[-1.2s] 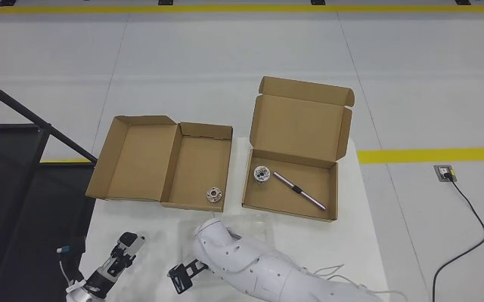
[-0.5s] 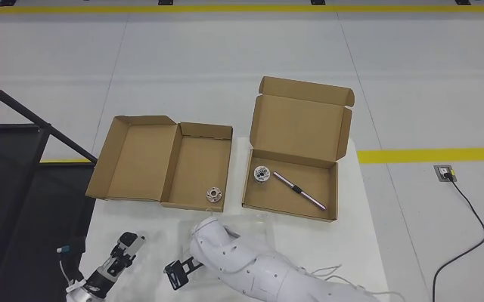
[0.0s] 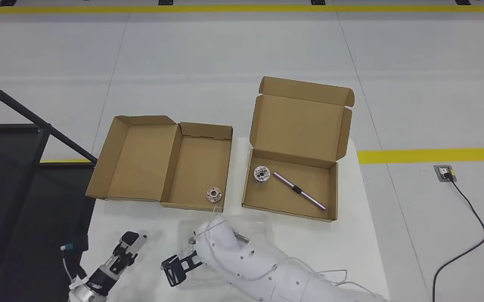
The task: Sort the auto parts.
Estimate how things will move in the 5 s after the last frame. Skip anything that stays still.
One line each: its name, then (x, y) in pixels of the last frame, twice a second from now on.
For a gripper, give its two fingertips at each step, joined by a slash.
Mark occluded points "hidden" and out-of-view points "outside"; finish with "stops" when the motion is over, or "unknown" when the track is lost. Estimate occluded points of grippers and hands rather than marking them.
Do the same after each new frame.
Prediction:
round metal flange: hidden (190, 227) (196, 199) (197, 193) (198, 187) (199, 184) (202, 182) (209, 191) (213, 196) stops
left gripper: (146, 236)/(142, 235) (144, 236)/(141, 234) (137, 231)/(134, 229) (137, 219)/(134, 218) (140, 201)/(137, 200) (143, 191)/(140, 190) (147, 196)/(144, 195) (150, 203)/(147, 201) stops
right gripper: (191, 238)/(194, 256) (187, 218)/(189, 236) (192, 190)/(193, 209) (194, 184)/(195, 202) (195, 178)/(195, 197) (196, 175)/(197, 193) (199, 173)/(200, 191) (209, 182)/(206, 198) (213, 187)/(210, 202) stops

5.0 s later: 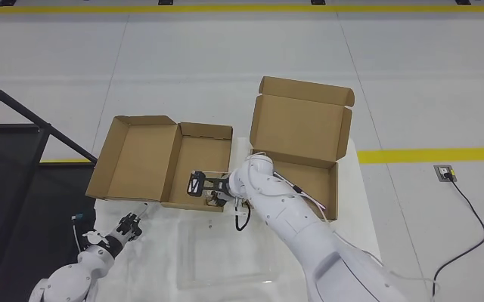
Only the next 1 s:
left gripper: (147, 205)/(144, 203) (140, 204)/(137, 202) (133, 221)/(130, 220)
right gripper: (213, 186)/(208, 204) (199, 168)/(202, 202) (195, 162)/(198, 199)

